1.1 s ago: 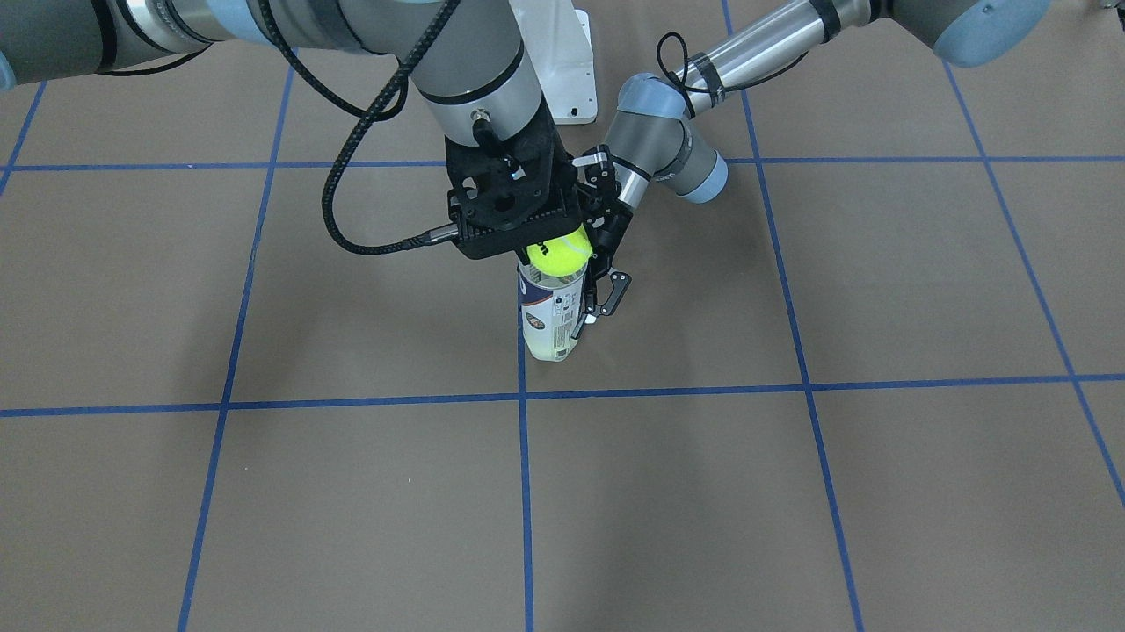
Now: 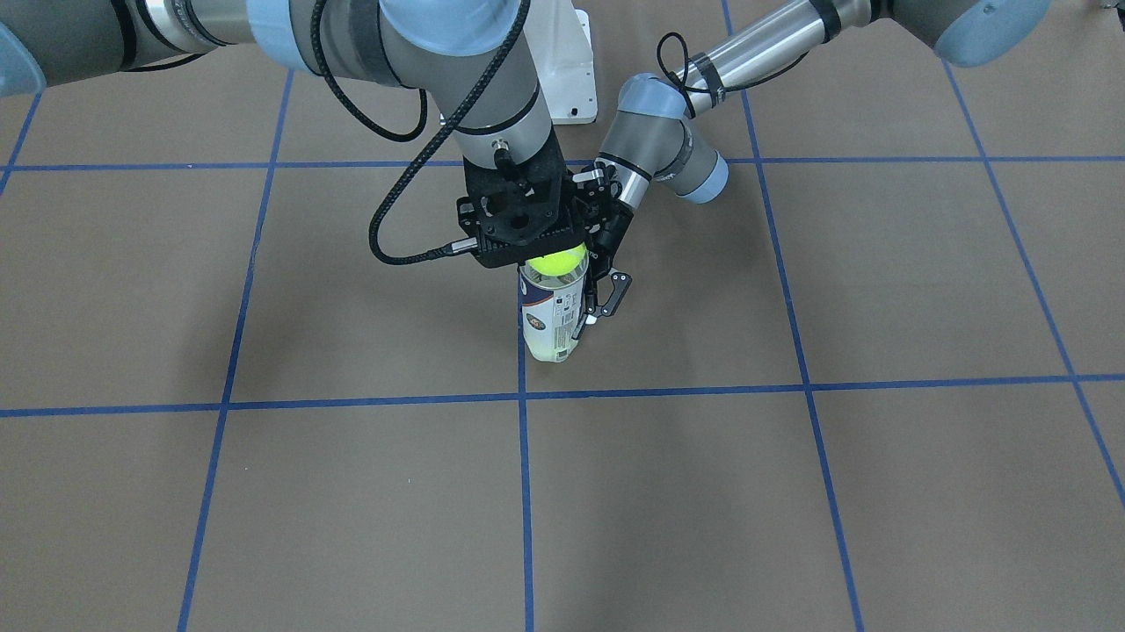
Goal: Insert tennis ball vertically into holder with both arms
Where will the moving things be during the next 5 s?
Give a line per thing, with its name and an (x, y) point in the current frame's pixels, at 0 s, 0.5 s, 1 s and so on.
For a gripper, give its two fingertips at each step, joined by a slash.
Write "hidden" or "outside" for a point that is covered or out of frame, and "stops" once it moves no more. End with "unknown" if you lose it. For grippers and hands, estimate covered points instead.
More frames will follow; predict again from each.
yellow tennis ball: (556, 251) (556, 276) (556, 300) stops
robot's left gripper: (570, 335)/(524, 311) (570, 335)/(524, 311) (578, 334)/(523, 305) (578, 333)/(523, 304) (578, 327)/(523, 297) (600, 310)/(546, 279) (618, 268)/(566, 236) (701, 234)/(647, 202) (876, 281)/(807, 255) (1075, 333)/(997, 313) outside/(1117, 310)
robot's right gripper: (583, 247)/(528, 261) (598, 234)/(520, 255) (600, 227)/(521, 249) (596, 226)/(514, 250) (585, 236)/(501, 259) (580, 240)/(496, 263) (567, 248)/(482, 269) (443, 254)/(356, 273) (234, 312)/(150, 329) outside outside

